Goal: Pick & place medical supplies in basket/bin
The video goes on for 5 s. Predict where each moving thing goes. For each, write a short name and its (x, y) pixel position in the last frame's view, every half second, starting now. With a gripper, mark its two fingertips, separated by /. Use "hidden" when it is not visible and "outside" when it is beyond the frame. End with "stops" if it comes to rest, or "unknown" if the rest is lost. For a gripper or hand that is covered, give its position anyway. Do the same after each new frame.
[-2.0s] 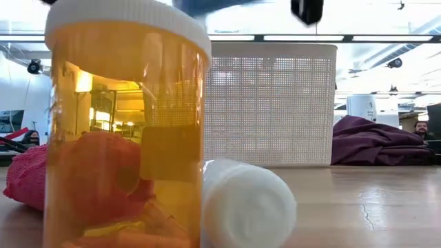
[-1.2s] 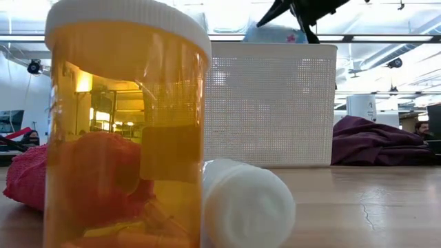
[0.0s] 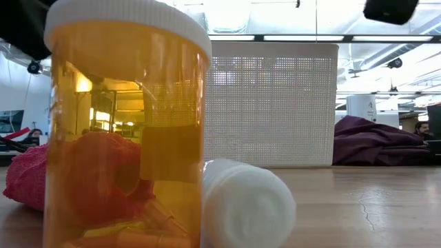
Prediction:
pink bandage roll: (79, 178) (79, 178) (100, 175) (128, 154) (176, 83) (201, 34) hidden hidden hidden hidden hidden
robot's left gripper: (89, 62)/(44, 36) (101, 122)/(38, 118) (99, 154)/(42, 158) (109, 176)/(82, 184) (163, 27)/(157, 23) outside (191, 43)/(200, 39) outside outside (58, 23)/outside (34, 146)/outside
robot's right gripper: outside/(368, 11) outside/(410, 35) outside/(412, 49) outside/(406, 50) outside/(392, 42) outside/(363, 29) outside/(362, 24) outside/(372, 24) outside/(358, 59) outside/(296, 74) (266, 18)/(234, 117)

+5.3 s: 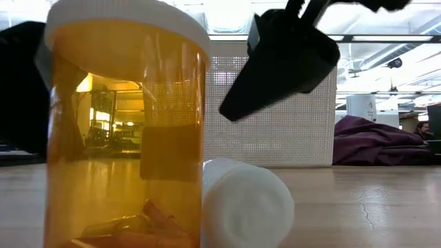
orange pill bottle with white cap: (126, 128) (126, 128) (139, 153) (156, 151) (174, 150) stops
robot's left gripper: (46, 129)/outside (75, 128)/outside (61, 143)/outside (55, 124)/outside (50, 108)/(21, 84) (59, 95)/(41, 65) (64, 86)/(51, 52) (64, 84)/(52, 47) (55, 80)/(39, 42) (43, 81)/(23, 40) (43, 84)/(25, 46)
robot's right gripper: outside/(225, 122) (108, 3)/(176, 143) (81, 79)/(151, 136) (123, 136)/(165, 147) (138, 139)/(173, 147) (152, 149)/(185, 152) (153, 156)/(185, 158) (151, 130)/(174, 137) (170, 100)/(187, 110) (168, 88)/(195, 110) (159, 136)/(189, 140)

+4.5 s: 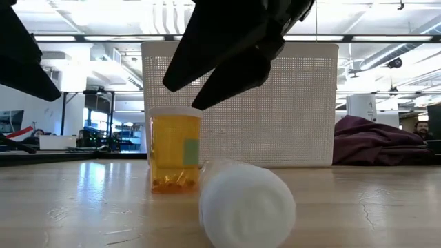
orange pill bottle with white cap: (175, 149) (175, 149) (175, 149) (176, 149) (183, 119) (201, 47) (225, 2) hidden hidden hidden hidden
robot's left gripper: (43, 81)/(23, 40) (43, 84)/(25, 46) (42, 89)/(26, 55) (42, 92)/(25, 61) (36, 94)/(16, 63) (37, 80)/(17, 41) (58, 64)/(49, 25) (68, 35)/outside (48, 27)/outside (43, 44)/outside (38, 37)/outside
robot's right gripper: (168, 88)/(195, 110) (159, 136)/(189, 140) (139, 152)/(175, 154) (144, 163)/(176, 163) (154, 161)/(173, 161) (183, 36)/(193, 57) (221, 2)/(232, 11) (224, 55)/(238, 62) outside/(259, 27) (255, 32)/(303, 69) (185, 129)/(279, 167)

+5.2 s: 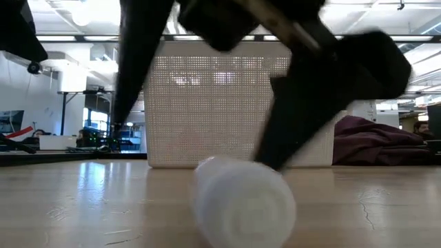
white gauze roll: (244, 203) (266, 201) (254, 111) (242, 20) hidden hidden hidden hidden hidden hidden hidden
robot's left gripper: (28, 35)/outside (26, 38)/outside (23, 31)/outside outside outside outside outside outside outside (97, 23)/outside (103, 28)/(95, 5)
robot's right gripper: (124, 136)/(253, 183) (201, 231)/(290, 222) (215, 70)/(221, 73) outside (234, 30)/(251, 33) outside outside outside outside outside outside/(330, 8)

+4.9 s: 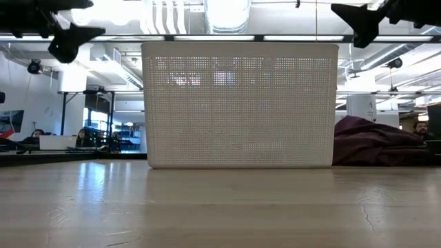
robot's left gripper: (101, 28)/(93, 5) (109, 47)/(104, 21) (113, 45)/(101, 21) (113, 56)/(99, 33) (114, 66)/(102, 45) (115, 76)/(104, 55) (116, 84)/(105, 65) stops
robot's right gripper: outside/(328, 7) outside/(332, 3) outside/(326, 24) (345, 21)/(328, 45) (377, 31)/(341, 59) (381, 17)/(342, 51) outside/(351, 34) outside/(359, 19) outside/(357, 23) stops

